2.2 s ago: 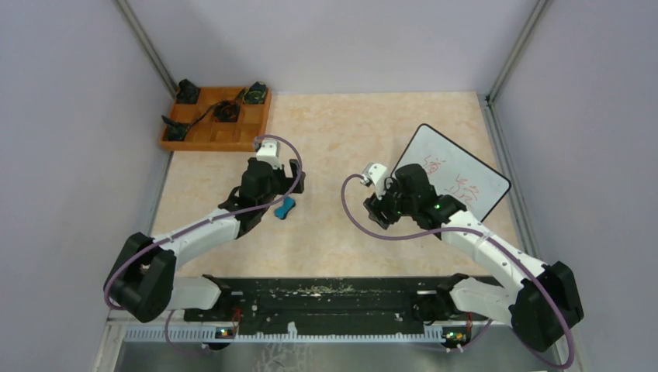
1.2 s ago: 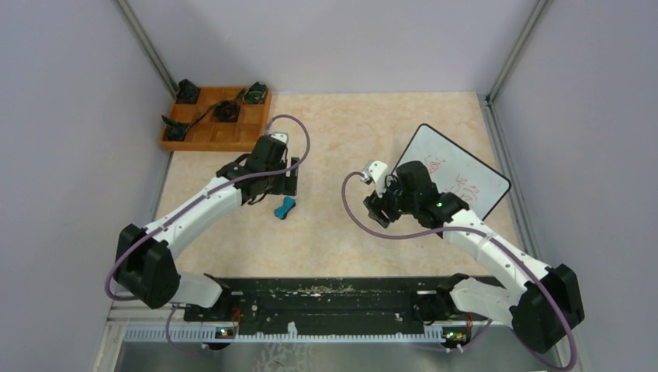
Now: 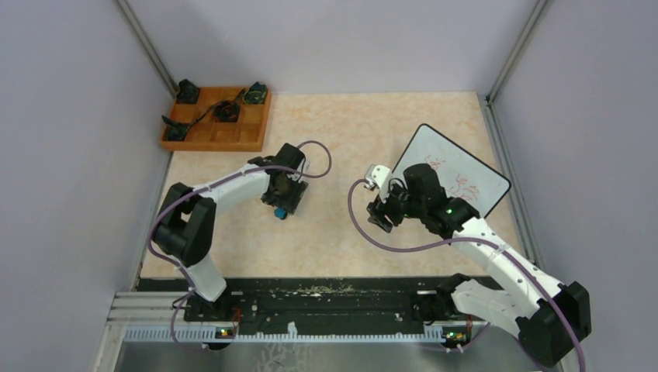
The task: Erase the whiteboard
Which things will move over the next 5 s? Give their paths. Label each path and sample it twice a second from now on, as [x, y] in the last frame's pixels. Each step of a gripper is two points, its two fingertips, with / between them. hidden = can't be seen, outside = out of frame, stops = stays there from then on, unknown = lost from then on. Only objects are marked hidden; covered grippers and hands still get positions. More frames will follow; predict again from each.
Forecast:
blue eraser: [285, 208] [285, 208] [285, 208] [285, 208] [290, 198] [298, 187] [314, 188] [325, 187] [333, 184] [339, 183] [351, 181]
robot's left gripper: [275, 205]/[291, 212] [276, 204]/[289, 209] [279, 206]/[289, 210] [283, 207]/[286, 209] [290, 202]/[290, 202] [299, 183]/[299, 183] [317, 186]/[317, 186] [325, 186]/[325, 186] [334, 187]/[334, 187] [340, 184]/[340, 184] [350, 184]/[350, 184]
robot's right gripper: [369, 218]/[377, 201] [369, 217]/[378, 201] [369, 218]/[378, 201] [369, 217]/[378, 201] [370, 217]/[379, 200] [372, 215]/[382, 200] [376, 205]/[388, 190] [405, 169]/[422, 159] [456, 144]/[479, 140] [493, 155]/[512, 156] [508, 177]/[525, 176]

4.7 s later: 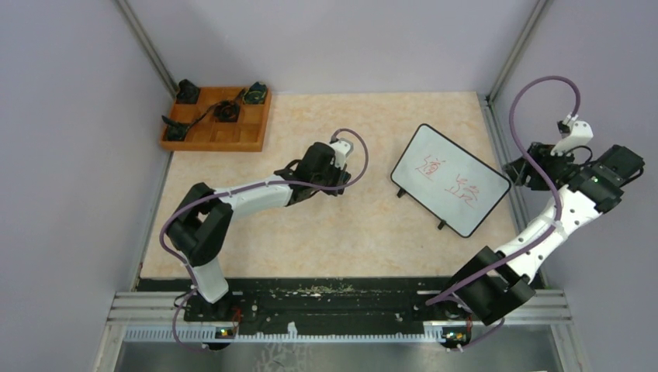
blue eraser: [340, 183] [361, 180] [367, 176] [369, 178] [375, 172] [392, 168] [402, 169] [409, 167] [418, 159] [425, 153] [430, 149]
robot's left gripper: [342, 184]/[342, 184] [360, 181]/[360, 181] [365, 179]/[365, 179] [367, 180]/[367, 180] [374, 175]/[374, 175] [391, 170]/[391, 170] [400, 170]/[400, 170] [408, 170]/[408, 170] [416, 161]/[416, 161] [426, 148]/[426, 148] [429, 150]/[429, 150]
robot's right gripper: [506, 166]/[524, 166] [514, 186]/[528, 186] [513, 191]/[523, 191] [500, 190]/[509, 189] [501, 189]/[508, 189] [498, 188]/[504, 187] [495, 188]/[500, 187] stops

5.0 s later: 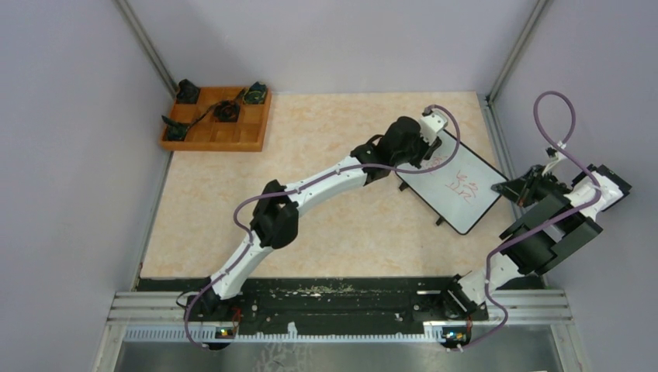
blue eraser: [431, 149] [432, 156] [436, 160] [442, 164] [422, 145] [429, 152] [456, 181] [443, 176] [424, 161] [426, 169] [446, 178]
robot's left gripper: [429, 150]/[429, 150] [430, 158]/[430, 158] [439, 165]/[439, 165] [443, 168]/[443, 168] [419, 146]/[419, 146] [427, 153]/[427, 153] [454, 182]/[454, 182] [435, 175]/[435, 175] [416, 156]/[416, 156] [428, 169]/[428, 169] [460, 192]/[460, 192]

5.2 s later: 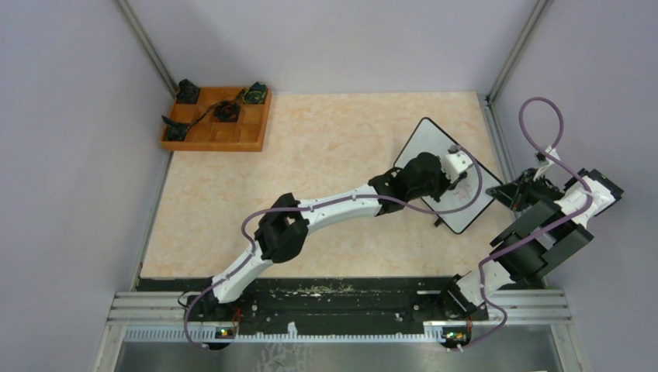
blue eraser: [455, 181] [429, 149] [453, 175] [476, 201] [464, 191] [440, 169] [442, 175] [457, 188] [463, 193] [452, 183] [437, 168]
robot's left gripper: [452, 179]/[452, 179] [427, 148]/[427, 148] [450, 172]/[450, 172] [472, 203]/[472, 203] [462, 196]/[462, 196] [433, 166]/[433, 166] [440, 174]/[440, 174] [460, 192]/[460, 192] [465, 192]/[465, 192] [455, 176]/[455, 176] [444, 164]/[444, 164]

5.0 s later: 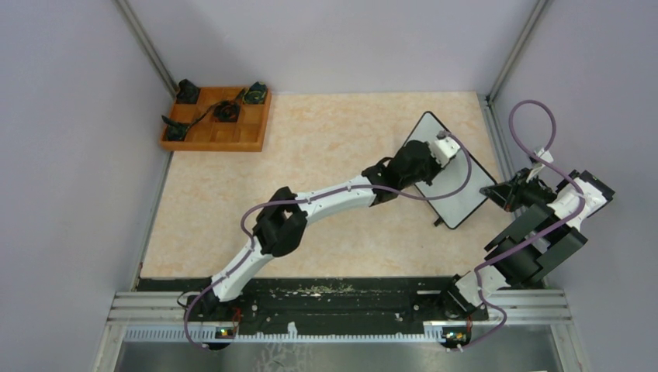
blue eraser: [436, 166] [457, 199] [470, 212] [462, 202] [444, 189] [423, 173] hidden hidden hidden hidden [323, 160]
robot's left gripper: [443, 163]/[443, 163] [462, 201]/[462, 201] [469, 213]/[469, 213] [459, 203]/[459, 203] [441, 189]/[441, 189] [423, 174]/[423, 174] [414, 151]/[414, 151] [371, 157]/[371, 157] [350, 155]/[350, 155] [338, 155]/[338, 155] [318, 159]/[319, 159]

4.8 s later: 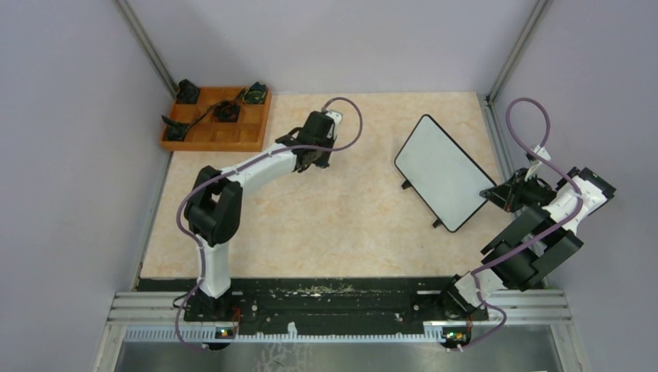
blue eraser: [324, 158] [320, 164] [314, 171] [313, 173] [313, 176] [312, 173] [312, 173] [313, 175] stops
robot's left gripper: [324, 157]/[324, 157] [319, 161]/[320, 162] [314, 172]/[320, 174] [313, 172]/[322, 175] [311, 174]/[321, 178] [310, 171]/[322, 176] [312, 172]/[324, 177] [312, 174]/[324, 179] stops
robot's right gripper: [481, 192]/[482, 192] [481, 192]/[482, 192] [481, 192]/[482, 192] [481, 192]/[482, 192] [481, 192]/[481, 192] [481, 192]/[481, 192] [478, 196]/[483, 194] [487, 184]/[495, 180] [497, 154]/[514, 147] [451, 138]/[475, 128] [398, 153]/[416, 141]

